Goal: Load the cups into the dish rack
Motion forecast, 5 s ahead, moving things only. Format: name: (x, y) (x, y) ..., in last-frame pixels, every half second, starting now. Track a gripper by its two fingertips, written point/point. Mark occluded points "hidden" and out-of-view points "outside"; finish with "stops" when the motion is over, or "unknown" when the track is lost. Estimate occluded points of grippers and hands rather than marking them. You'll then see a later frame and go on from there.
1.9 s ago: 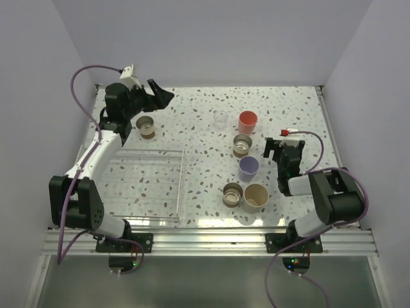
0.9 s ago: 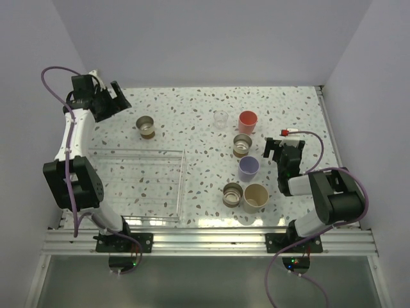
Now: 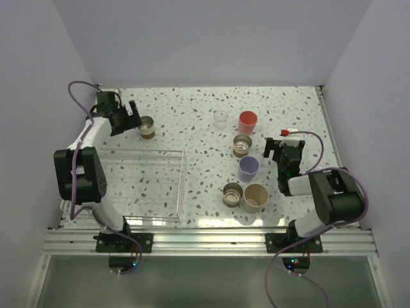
cream and brown metal cup: (145, 127) (145, 128) (145, 126) (151, 112) (162, 95) (163, 92) (162, 95) (163, 96) (161, 100) (176, 98) (172, 115)
robot's left gripper: (122, 131)/(141, 124) (129, 132)/(141, 127) (137, 127)/(137, 127) (142, 112)/(143, 112) (154, 93)/(154, 93) (156, 90)/(156, 90) (156, 92)/(156, 92) (157, 93)/(157, 93) (157, 96)/(158, 95) (150, 106)/(160, 100) (121, 107)/(141, 97)
robot's right gripper: (269, 144)/(290, 145) (272, 140)/(294, 143) (277, 137)/(299, 141) (268, 75)/(295, 76) (219, 61)/(233, 65) (176, 80)/(179, 88) (169, 85)/(170, 94) (166, 92)/(167, 98) (164, 96)/(166, 102) (172, 95)/(178, 100) (181, 107)/(194, 106)

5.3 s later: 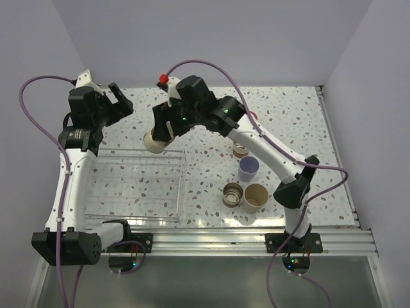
cream and brown metal cup: (158, 139) (165, 157) (170, 167) (173, 167) stops
robot's left gripper: (109, 114)/(131, 103) (90, 116)/(115, 104) (93, 119)/(117, 108) (94, 119)/(118, 107) (93, 119)/(117, 107) (95, 106)/(119, 93) (158, 82)/(180, 77) (171, 108)/(192, 105) (165, 122)/(186, 120) (168, 127)/(189, 125) (171, 129)/(191, 127)
robot's right gripper: (155, 136)/(170, 128) (161, 161)/(174, 151) (165, 167)/(178, 156) (167, 167)/(179, 156) (164, 169)/(180, 153) (166, 141)/(186, 126) (212, 117)/(238, 111) (212, 106)/(227, 106) (211, 109)/(225, 110) (218, 115)/(231, 116) (221, 119)/(231, 119)

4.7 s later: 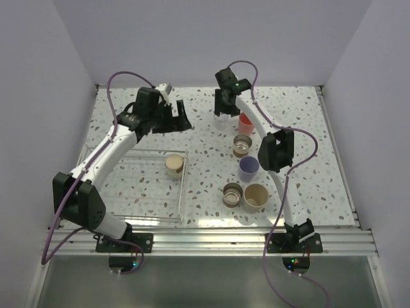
clear glass cup: (220, 119) (220, 119) (213, 115) (205, 90) (202, 91) (202, 81) (180, 93) (177, 95) (178, 95) (177, 96) (168, 94)
robot's left gripper: (170, 128)/(190, 126) (171, 129)/(191, 127) (166, 126)/(187, 124) (138, 115)/(161, 109) (144, 113)/(161, 108) (164, 98)/(168, 100) (171, 91)/(171, 98) (172, 89)/(172, 94) (173, 86)/(173, 90) (172, 88)/(173, 90) (162, 83)/(168, 84)
robot's right gripper: (220, 116)/(232, 116) (224, 121)/(227, 121) (220, 119)/(221, 119) (213, 84)/(213, 84) (206, 92)/(206, 92) (203, 82)/(203, 83) (182, 94)/(181, 95) (178, 98)/(178, 99) (177, 96)/(177, 96) (176, 95)/(179, 104) (211, 98)/(218, 108)

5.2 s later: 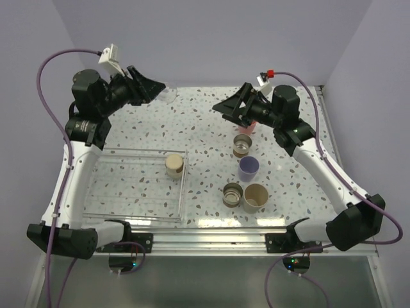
clear glass cup: (164, 94) (153, 126) (147, 159) (148, 164) stops
robot's left gripper: (154, 85)/(164, 85) (133, 125)/(146, 123) (140, 155)/(153, 154) (144, 161)/(156, 159) (143, 159)/(157, 157) (139, 157)/(159, 155) (126, 117)/(150, 113) (111, 116)/(139, 112) (82, 129)/(111, 118) (98, 117)/(127, 110) (112, 121)/(140, 118)
robot's right gripper: (214, 107)/(223, 115) (224, 129)/(237, 134) (224, 136)/(238, 140) (222, 139)/(237, 142) (221, 139)/(236, 142) (221, 139)/(236, 142) (222, 117)/(241, 119) (227, 115)/(247, 116) (227, 112)/(245, 113) (229, 119)/(243, 120) (236, 123)/(237, 123)

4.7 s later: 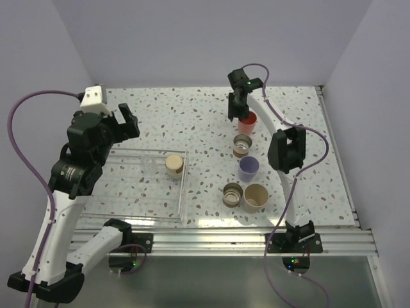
coral red plastic cup: (247, 122) (245, 124) (237, 123) (216, 122) (197, 119) (189, 107) (178, 108) (169, 117) stops
robot's left gripper: (108, 122)/(136, 117) (116, 124)/(144, 122) (131, 120)/(156, 119) (139, 116)/(163, 112) (149, 121)/(165, 115) (163, 116)/(174, 114) (162, 110)/(170, 113) (155, 109)/(163, 111) stops
robot's right gripper: (232, 121)/(239, 121) (236, 123)/(237, 123) (229, 119)/(230, 119) (218, 118)/(218, 118) (200, 117)/(201, 117) (199, 99)/(199, 100) (188, 101)/(188, 102) (178, 109)/(178, 109) (178, 108)/(178, 109) (179, 107)/(178, 108) (183, 105)/(176, 119)

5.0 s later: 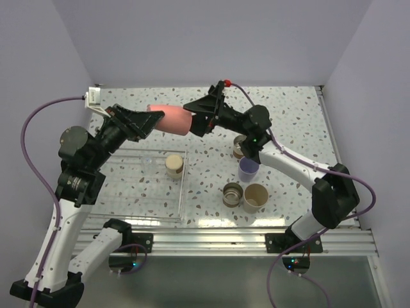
coral red plastic cup: (169, 119) (144, 121) (112, 149) (97, 172) (102, 171) (102, 161) (103, 162) (103, 162) hidden (103, 162) (103, 162)
robot's left gripper: (154, 112)/(162, 111) (128, 113)/(142, 106) (93, 143)/(108, 133) (80, 171)/(92, 159) (86, 170)/(96, 158) (85, 160)/(97, 148) (79, 160)/(98, 144) (77, 150)/(96, 131) (117, 118)/(141, 106) (169, 140)/(193, 140) (172, 138)/(196, 140)
robot's right gripper: (184, 106)/(177, 121) (210, 126)/(209, 139) (208, 144)/(212, 154) (205, 153)/(209, 161) (203, 156)/(209, 165) (202, 153)/(208, 163) (202, 153)/(208, 163) (204, 151)/(213, 157) (225, 148)/(242, 148) (236, 157)/(253, 155) (234, 162)/(247, 161)

